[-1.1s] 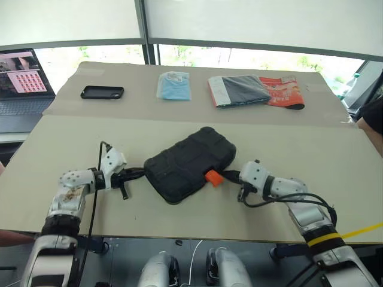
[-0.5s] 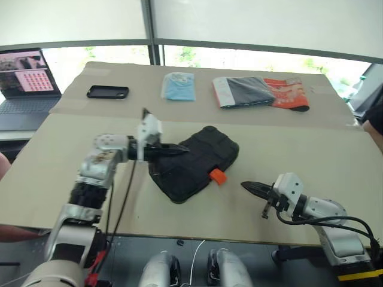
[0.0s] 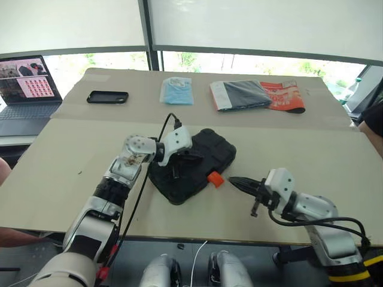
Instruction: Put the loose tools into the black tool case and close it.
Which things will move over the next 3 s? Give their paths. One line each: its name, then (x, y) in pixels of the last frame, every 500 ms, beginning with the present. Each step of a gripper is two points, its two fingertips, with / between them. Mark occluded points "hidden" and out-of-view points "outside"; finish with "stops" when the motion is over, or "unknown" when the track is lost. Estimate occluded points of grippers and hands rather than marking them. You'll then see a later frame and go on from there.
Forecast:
left gripper: (203, 158)/(203, 155) (202, 161)/(202, 159) (202, 161)/(201, 159) (202, 161)/(201, 158) (200, 163)/(199, 161) stops
right gripper: (228, 180)/(229, 178) (216, 190)/(217, 187) (212, 189)/(213, 187) (209, 187)/(210, 185) (213, 178)/(214, 176) (215, 180)/(217, 178) (211, 184)/(212, 181)

